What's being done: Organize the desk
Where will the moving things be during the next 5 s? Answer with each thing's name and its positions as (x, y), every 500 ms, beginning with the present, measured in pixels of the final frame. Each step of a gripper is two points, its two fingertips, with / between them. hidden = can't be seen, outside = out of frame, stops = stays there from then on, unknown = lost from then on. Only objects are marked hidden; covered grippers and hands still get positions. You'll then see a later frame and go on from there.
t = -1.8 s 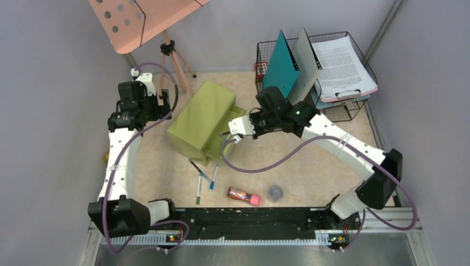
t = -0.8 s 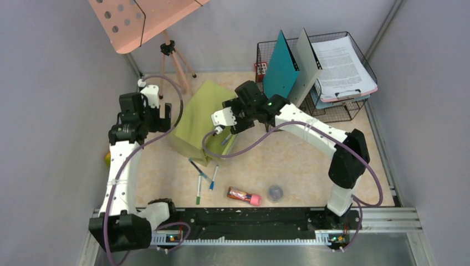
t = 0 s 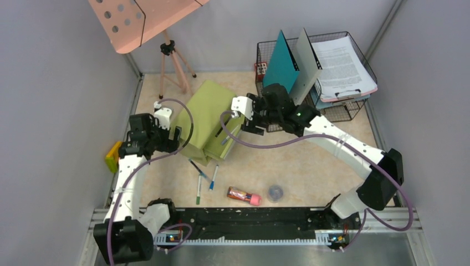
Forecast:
green drawer cabinet: (203, 121) (208, 112) (209, 111) stops
green drawer tray: (225, 134) (227, 124) (227, 123) stops
white pen with purple cap: (228, 137) (228, 130) (228, 129) (228, 129) (228, 129) (228, 129) (230, 127) stops
black pen: (222, 128) (226, 119) (226, 118) (226, 118) (226, 118) (226, 118) (227, 117) (228, 115) (228, 115) hidden hidden
dark teal pen: (199, 170) (199, 170) (199, 170) (199, 170) hidden hidden hidden hidden hidden (236, 112) (231, 117)
robot's left gripper: (159, 138)/(179, 144) (151, 121)/(173, 122) (146, 123)/(169, 128) (177, 152)/(186, 171) (196, 159)/(194, 176) (196, 159)/(192, 170) (194, 163)/(191, 169) (190, 165)/(190, 166) (187, 153)/(187, 154) (219, 123)/(219, 124) (223, 122)/(224, 123)
robot's right gripper: (247, 126)/(251, 108) (254, 125)/(260, 106) (260, 126)/(271, 105) (263, 128)/(273, 109) (264, 129)/(275, 110) (265, 130)/(275, 111) (265, 131)/(276, 112) (266, 130)/(276, 111) (266, 131)/(277, 112) (273, 122)/(286, 106) (283, 119)/(299, 104)

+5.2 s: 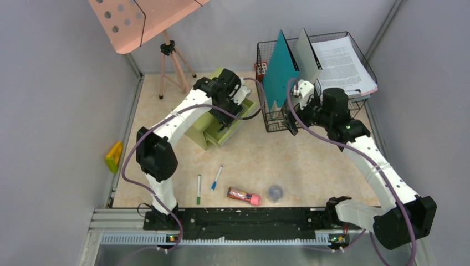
robot's left gripper: (219, 119)/(229, 127) (198, 137)/(207, 153) (189, 173)/(196, 188) (195, 174)/(201, 187) (194, 175)/(199, 186) (189, 172)/(196, 188) (189, 172)/(195, 187) (205, 173)/(208, 188) (213, 178)/(215, 192) (210, 179)/(211, 184) (205, 174)/(205, 175)
robot's right gripper: (283, 122)/(298, 106) (282, 124)/(297, 108) (282, 126)/(297, 111) (282, 127)/(296, 112) (281, 128)/(296, 113) (281, 128)/(296, 113) (281, 128)/(296, 113) (288, 129)/(303, 114) (293, 132)/(309, 118) stops

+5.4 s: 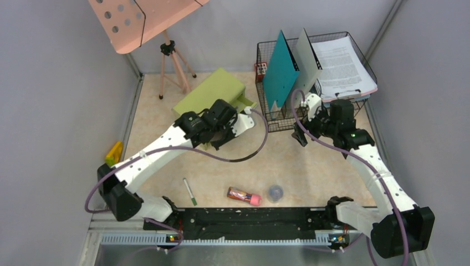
white marker with green cap: (189, 191) (189, 191) (189, 191) (189, 191) hidden hidden hidden hidden (229, 119) (230, 123) (229, 124)
robot's left gripper: (222, 139)/(223, 140) (220, 124)/(221, 126) (212, 121)/(220, 130) (188, 161)/(188, 180) (192, 178)/(185, 194) (191, 185)/(187, 194) (190, 185)/(190, 185) (213, 141)/(213, 141) (230, 119)/(230, 119) (220, 111)/(231, 122) (188, 95)/(203, 103)
robot's right gripper: (293, 134)/(308, 120) (293, 133)/(308, 119) (292, 132)/(307, 118) (290, 132)/(304, 118) (289, 131)/(303, 117) (289, 133)/(303, 119) (289, 134)/(303, 120) (289, 133)/(303, 119) (290, 133)/(304, 119) (280, 131)/(293, 116) (250, 133)/(259, 117)

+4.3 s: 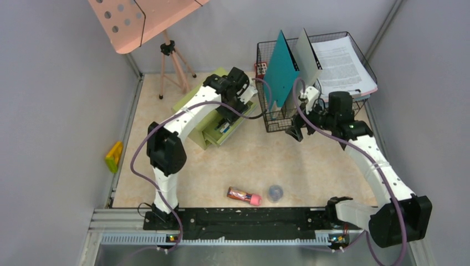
green drawer tray: (229, 120) (229, 120) (225, 119) (218, 115) (215, 112) stops
robot's left gripper: (223, 115)/(232, 124) (203, 98)/(216, 108) (182, 102)/(197, 110) (172, 106)/(188, 113) (174, 114)/(190, 122) (174, 99)/(194, 106) (179, 92)/(198, 94) (184, 95)/(202, 95) stops
robot's right gripper: (286, 130)/(300, 116) (260, 132)/(270, 116) (239, 132)/(247, 118) (225, 122)/(235, 111) (219, 121)/(228, 112) (227, 121)/(238, 115) (229, 121)/(239, 120) (227, 116)/(233, 118) (224, 116)/(227, 118) stops

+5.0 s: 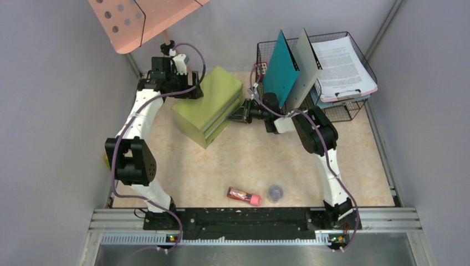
robot's right gripper: (227, 118)/(227, 118) (227, 117)/(228, 119) (225, 115)/(227, 117) (223, 116)/(225, 117) (224, 116)/(224, 116) (224, 116)/(226, 118) (222, 114)/(224, 116) (221, 116)/(222, 117) (220, 116)/(222, 118) (216, 124)/(216, 124) (216, 126)/(218, 127)

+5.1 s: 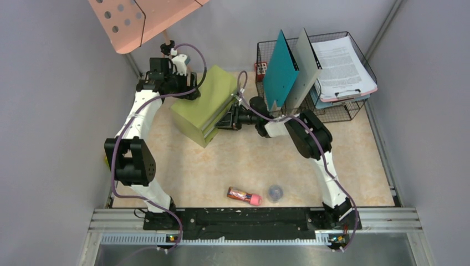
robot's right gripper: (216, 125)/(218, 127) (215, 122)/(218, 124) (216, 121)/(217, 123) (216, 122)/(217, 123) (217, 122)/(217, 123) (218, 122)/(218, 122) (221, 122)/(221, 122) (220, 121)/(223, 123) (220, 113)/(222, 115) (222, 116)/(225, 117) (223, 118)/(226, 120)

